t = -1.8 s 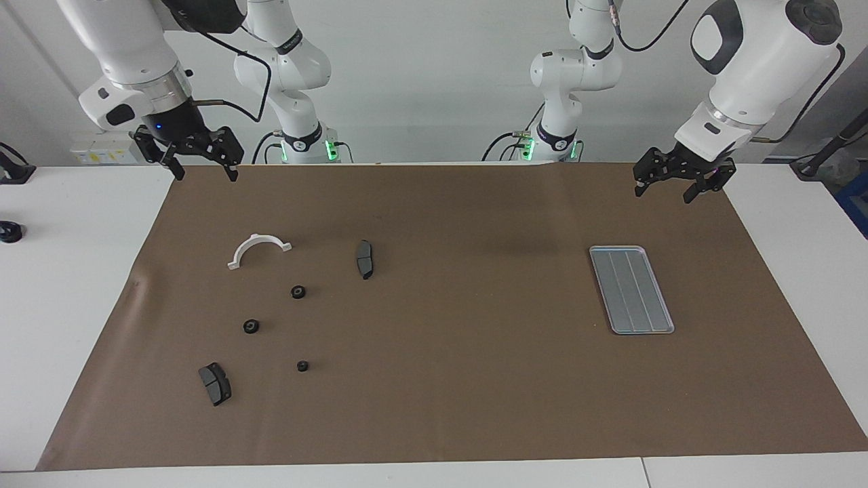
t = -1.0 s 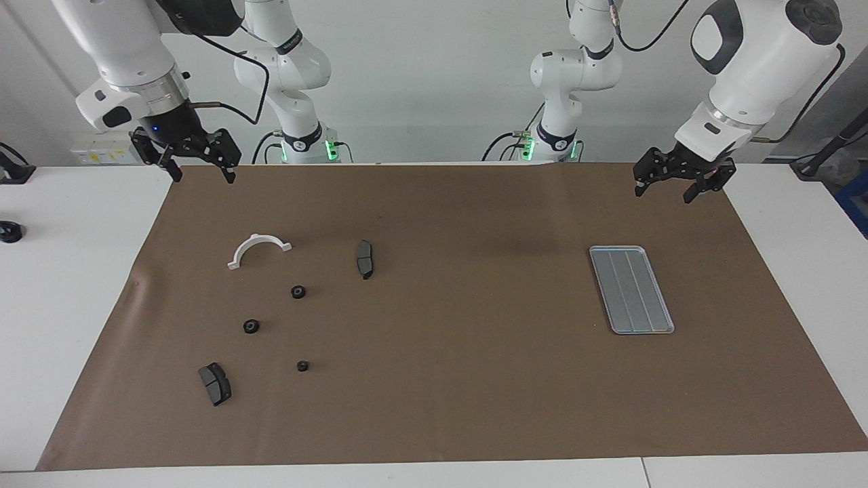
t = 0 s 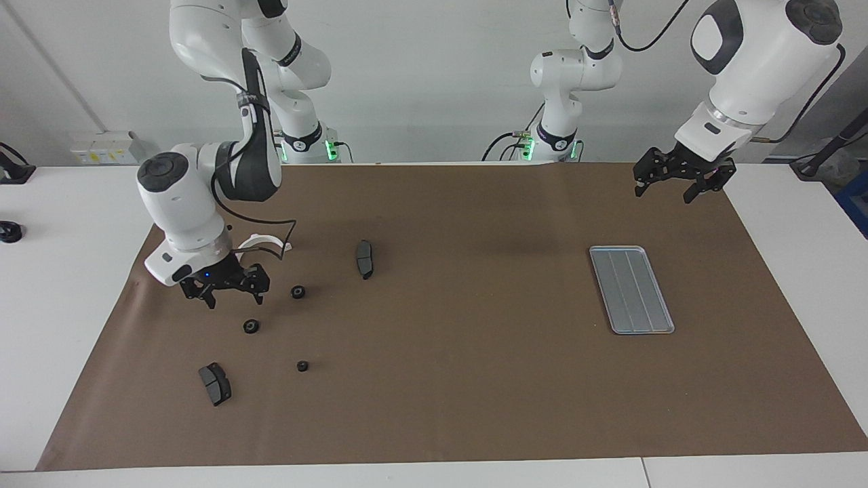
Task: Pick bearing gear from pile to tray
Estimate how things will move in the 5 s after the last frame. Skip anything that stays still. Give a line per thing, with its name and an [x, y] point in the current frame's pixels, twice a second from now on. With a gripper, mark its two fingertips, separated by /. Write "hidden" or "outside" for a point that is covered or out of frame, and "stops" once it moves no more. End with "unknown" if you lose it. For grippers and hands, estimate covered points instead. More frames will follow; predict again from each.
black bearing gear: [251, 327] [251, 327] [251, 327] [247, 327] [259, 320] [303, 306] [387, 300] [443, 304] [447, 313] [451, 323] [452, 324]
robot's right gripper: [217, 312]/[260, 307] [223, 324]/[264, 318] [229, 328]/[260, 324] [237, 331]/[256, 328] [240, 331]/[255, 329] [289, 309]/[304, 309] [399, 288]/[414, 288] [443, 314]/[458, 315] [443, 321]/[461, 322] [375, 307]/[417, 312] [284, 293]/[326, 288]

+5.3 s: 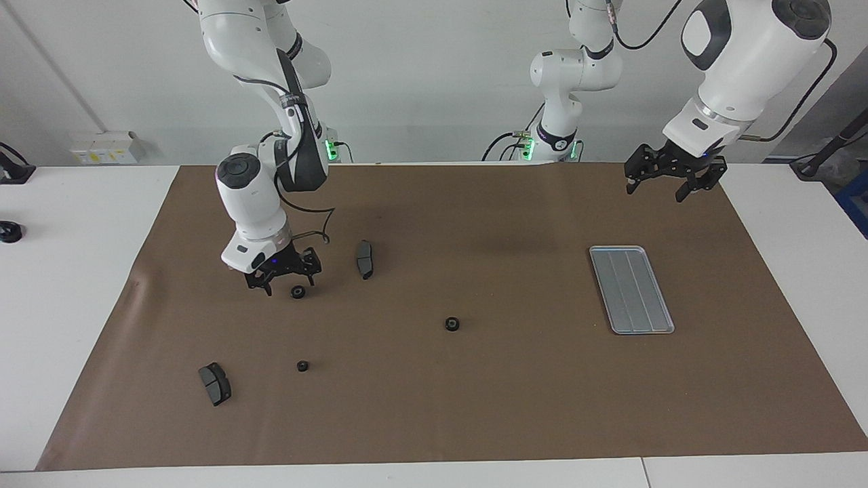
black bearing gear: [452, 324] [452, 324] [452, 324] [452, 324] [452, 324] [452, 324] [452, 324] [451, 324] [462, 329] [496, 309] [547, 297]
black bearing gear: [298, 291] [298, 291] [298, 291] [298, 291] [298, 291] [298, 291] [294, 290] [302, 290] [315, 295] [373, 297] [409, 315]
robot's left gripper: [632, 190]/[678, 197] [599, 209]/[646, 218] [526, 260]/[570, 268] [481, 289]/[522, 295] [446, 315]/[485, 319] [441, 321]/[480, 325] [431, 318]/[468, 321] [441, 326]/[457, 327] [455, 332]/[469, 332] [488, 312]/[503, 311] [549, 287]/[564, 287]
robot's right gripper: [271, 293]/[310, 284] [282, 290]/[312, 283] [288, 292]/[306, 287] [284, 291]/[303, 287] [284, 291]/[303, 287] [291, 289]/[302, 286] [288, 287]/[300, 284] [303, 285]/[315, 285] [312, 289]/[324, 289] [368, 292]/[380, 292] [436, 327]/[448, 326]

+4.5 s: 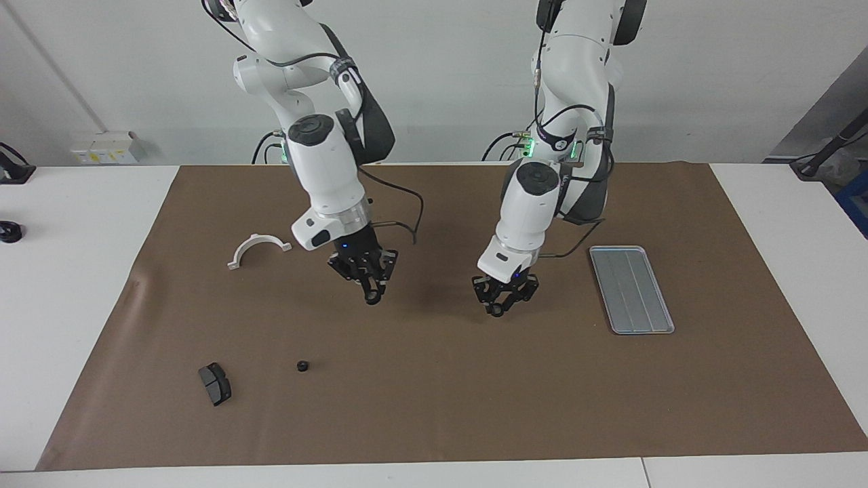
black bearing gear: [496, 309] [547, 297] [597, 284] [625, 280] [631, 280] stops
black bearing gear: [373, 297] [409, 315] [445, 333] [452, 336] stops
small black bearing gear: [302, 366] [302, 366] [302, 366] [302, 366] [302, 366] [302, 366] [302, 366] [302, 366] [302, 366] [299, 364] [284, 324]
robot's left gripper: [488, 312]/[503, 312] [549, 287]/[564, 287] [598, 283]/[613, 284] [621, 281]/[636, 280] [632, 278]/[650, 277] [623, 278]/[661, 279] [559, 287]/[601, 292] [489, 314]/[531, 317] [459, 333]/[500, 335] [445, 335]/[484, 337] [439, 339]/[474, 340]
robot's right gripper: [368, 292]/[380, 292] [436, 327]/[448, 326] [445, 330]/[463, 328] [374, 333]/[415, 335] [272, 347]/[315, 346] [277, 358]/[318, 356] [288, 366]/[308, 365] [290, 368]/[310, 367] [295, 369]/[305, 368] [291, 361]/[301, 362] [277, 323]/[288, 324]

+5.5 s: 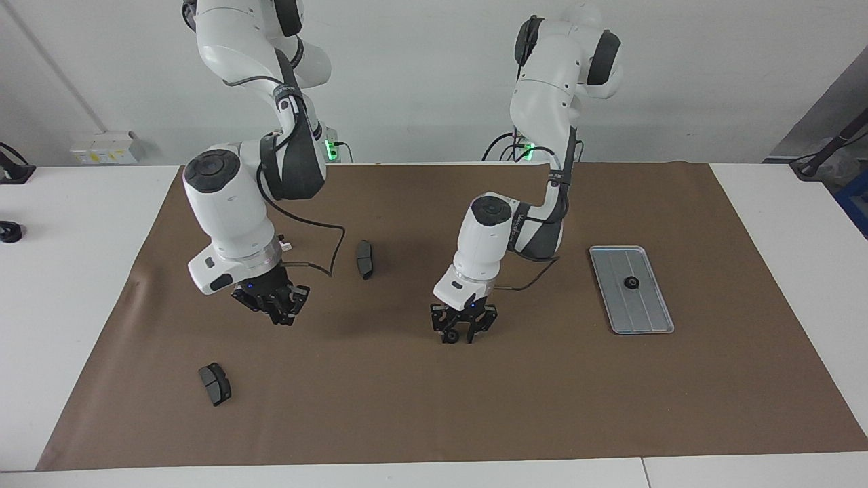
black bearing gear: [452, 336] [455, 336] [469, 334] [542, 321] [586, 310] [634, 300] [643, 303] stops
small black bearing gear: [283, 319] [285, 319] [286, 319] [395, 302] [437, 307] [452, 324] stops
robot's left gripper: [444, 341]/[469, 341] [450, 343]/[464, 343] [476, 341]/[489, 339] [541, 331]/[555, 329] [605, 310]/[619, 309] [641, 303]/[655, 304] [641, 311]/[654, 311] [640, 312]/[669, 313] [612, 299]/[651, 304] [520, 298]/[559, 300] [469, 325]/[507, 324]
robot's right gripper: [278, 320]/[289, 321] [279, 320]/[290, 321] [291, 319]/[301, 320] [404, 300]/[414, 301] [445, 321]/[455, 322] [431, 326]/[460, 329] [328, 321]/[372, 330] [243, 300]/[289, 309] [180, 229]/[230, 235] [156, 188]/[205, 192] [172, 188]/[221, 190]

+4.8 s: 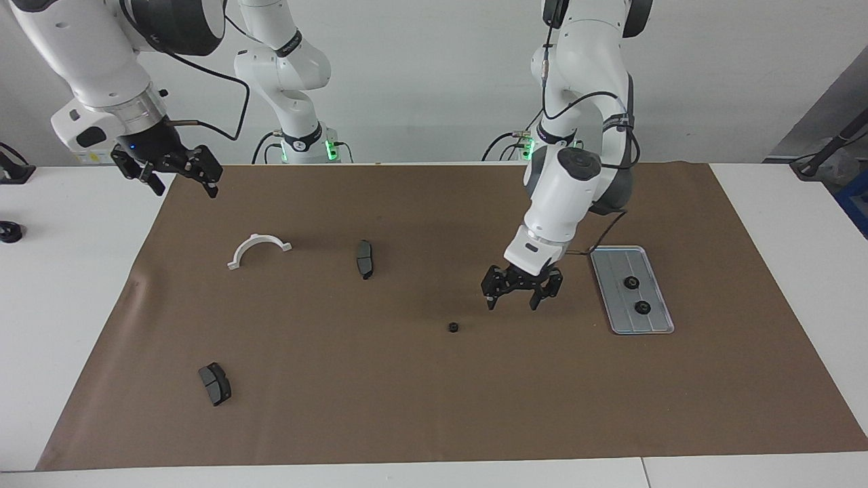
small black bearing gear: [453, 327] [453, 327] [453, 327] [453, 327] [457, 328] [491, 333] [562, 304] [613, 286] [625, 285] stops
robot's left gripper: [478, 317]/[517, 316] [454, 333]/[487, 332] [450, 334]/[480, 334] [438, 330]/[466, 331] [451, 334]/[461, 334] [484, 340]/[494, 339] [554, 312]/[564, 311] [615, 290]/[625, 290] [628, 287]/[636, 287] [616, 292]/[639, 292] [619, 290]/[655, 292]

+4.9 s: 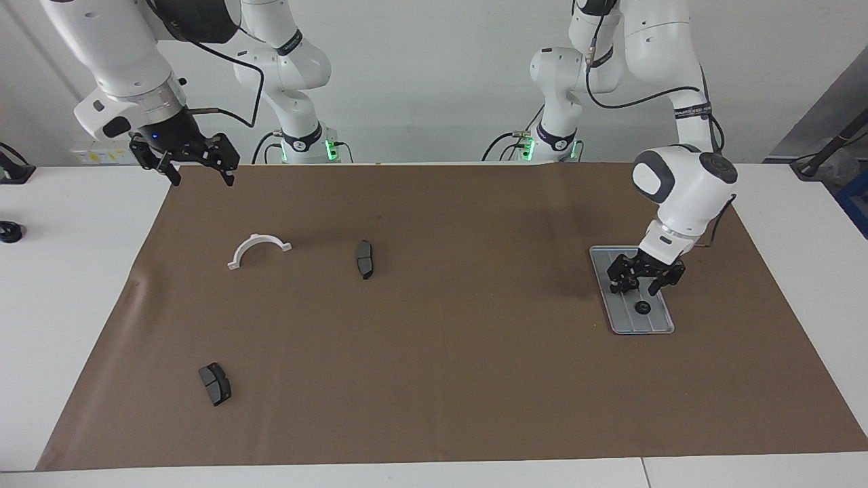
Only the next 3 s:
robot's left gripper: [617, 292]/[652, 293] [639, 258]/[681, 265] [671, 231]/[716, 238] [672, 219]/[717, 227] [661, 196]/[708, 205] [655, 185]/[703, 195] [648, 181]/[695, 191]

